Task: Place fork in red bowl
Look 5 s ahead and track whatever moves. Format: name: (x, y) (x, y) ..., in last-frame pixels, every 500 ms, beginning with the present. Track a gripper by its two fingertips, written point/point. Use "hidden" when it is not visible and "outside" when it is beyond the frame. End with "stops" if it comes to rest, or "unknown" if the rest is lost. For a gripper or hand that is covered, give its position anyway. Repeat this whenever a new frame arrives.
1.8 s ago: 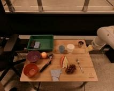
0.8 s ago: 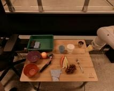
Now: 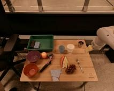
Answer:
metal fork: (80, 66) (80, 66) (80, 66) (80, 66) (80, 66) (80, 66) (80, 66) (80, 66) (79, 66) (78, 67) (79, 63)
robot's right gripper: (87, 52)/(99, 49) (85, 54)/(97, 52) (82, 54)/(93, 53) (80, 54)/(91, 54) (79, 55)/(91, 54) (75, 57)/(86, 56) (72, 59)/(82, 58) (71, 59)/(80, 58) (72, 60)/(78, 60) (74, 60)/(75, 60) (76, 57)/(76, 57)

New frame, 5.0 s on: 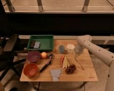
metal fork: (79, 63) (76, 59) (72, 54) (67, 51) (66, 51) (59, 51) (44, 54) (39, 56) (35, 58) (30, 61) (28, 64)
robot's right gripper: (76, 57)/(76, 57) (75, 52)/(75, 52) (72, 46)/(72, 46) (67, 44)/(67, 45) (67, 45)/(67, 45) (60, 44)/(60, 44) (46, 46)/(46, 46) (40, 48)/(40, 48) (38, 49)/(39, 49) (31, 52)/(31, 52) (29, 55)/(29, 55)

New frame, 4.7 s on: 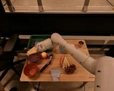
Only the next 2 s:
metal fork: (27, 62) (28, 66) (31, 67) (32, 69) (32, 70)
robot's right gripper: (29, 52)/(30, 52) (29, 56)/(30, 56) (30, 60)/(33, 59) (30, 61)/(37, 59) (30, 61)/(37, 59)

